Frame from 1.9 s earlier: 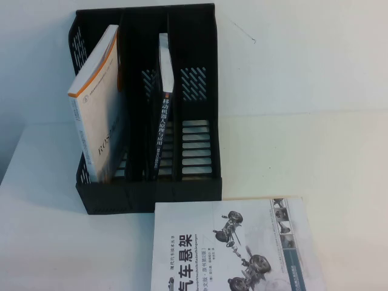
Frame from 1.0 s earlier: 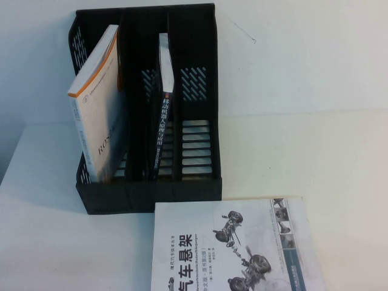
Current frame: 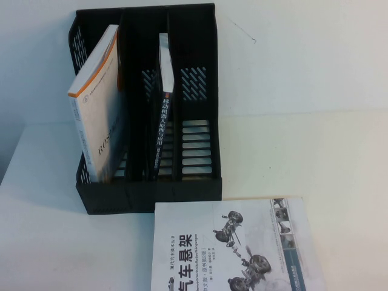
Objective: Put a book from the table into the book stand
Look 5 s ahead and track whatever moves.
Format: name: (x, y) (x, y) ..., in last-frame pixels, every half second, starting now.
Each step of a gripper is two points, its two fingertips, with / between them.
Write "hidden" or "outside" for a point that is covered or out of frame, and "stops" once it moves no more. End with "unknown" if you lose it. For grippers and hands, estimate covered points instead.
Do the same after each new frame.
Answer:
white book with car suspension cover: (235, 252) (235, 252) (235, 252) (235, 252) (235, 252) (235, 252) (218, 253) (203, 253) (194, 254) (194, 255) (176, 254)
left gripper: outside outside outside (43, 249)/(43, 257) (74, 248)/(74, 256) (78, 239)/(78, 246) (77, 237)/(76, 243) (77, 235)/(77, 242) (82, 237)/(82, 244) (100, 250)/(99, 257) (100, 252)/(99, 259)
right gripper: outside outside outside outside (369, 235)/(371, 246) (327, 249)/(330, 260) (286, 246)/(291, 257) (267, 246)/(273, 258) (258, 248)/(264, 260) (256, 251)/(262, 262) (244, 240)/(249, 251)

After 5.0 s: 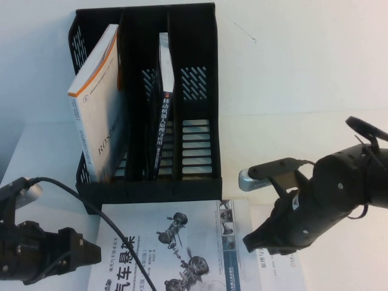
white book with car suspension cover: (176, 254) (176, 254) (176, 254) (176, 254) (176, 254) (176, 254) (185, 255) (186, 255) (190, 255) stops
left gripper: (100, 252)/(99, 259) (97, 253)/(96, 261) (95, 246)/(88, 258) (93, 239)/(80, 256) (102, 241)/(89, 257) (110, 243)/(97, 259) (116, 246)/(106, 262) (118, 246)/(108, 261) stops
right gripper: (244, 240)/(249, 251) (310, 189)/(316, 203) outside outside outside outside outside outside outside outside outside

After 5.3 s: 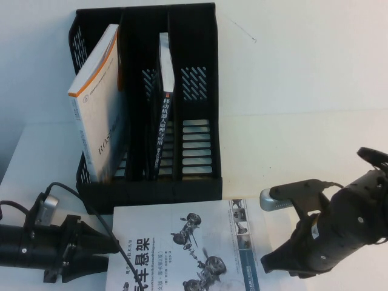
white book with car suspension cover: (192, 255) (192, 255) (172, 253) (167, 253) (149, 245) (124, 210) (104, 84) (72, 31) (92, 58) (141, 86) (162, 89)
left gripper: (119, 246)/(109, 264) (120, 246)/(110, 264) (130, 245)/(121, 256) (130, 249)/(124, 253) (122, 236)/(119, 241) (99, 199)/(96, 206) (56, 61)/(53, 69) outside (87, 27)/(76, 32) (139, 51)/(124, 49) (163, 53)/(147, 51)
right gripper: (261, 260)/(266, 272) (250, 254)/(255, 265) (241, 255)/(245, 267) (239, 257)/(243, 269) (269, 213)/(273, 227) (307, 203)/(312, 218) (329, 199)/(332, 214) (361, 186)/(356, 203) (373, 187)/(364, 202) (377, 194)/(367, 206) (378, 196)/(368, 208)

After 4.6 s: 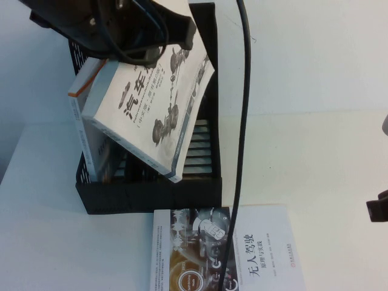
white book with car suspension cover: (151, 91) (165, 88) (176, 84) (177, 91) (171, 97) (191, 99) (211, 99) (210, 96) stops
left gripper: (152, 57)/(136, 53) (166, 52)/(150, 50) (176, 58)/(160, 56) (177, 69)/(161, 68) (172, 77)/(156, 76) (171, 66)/(145, 63) (172, 53)/(135, 49) outside outside outside outside

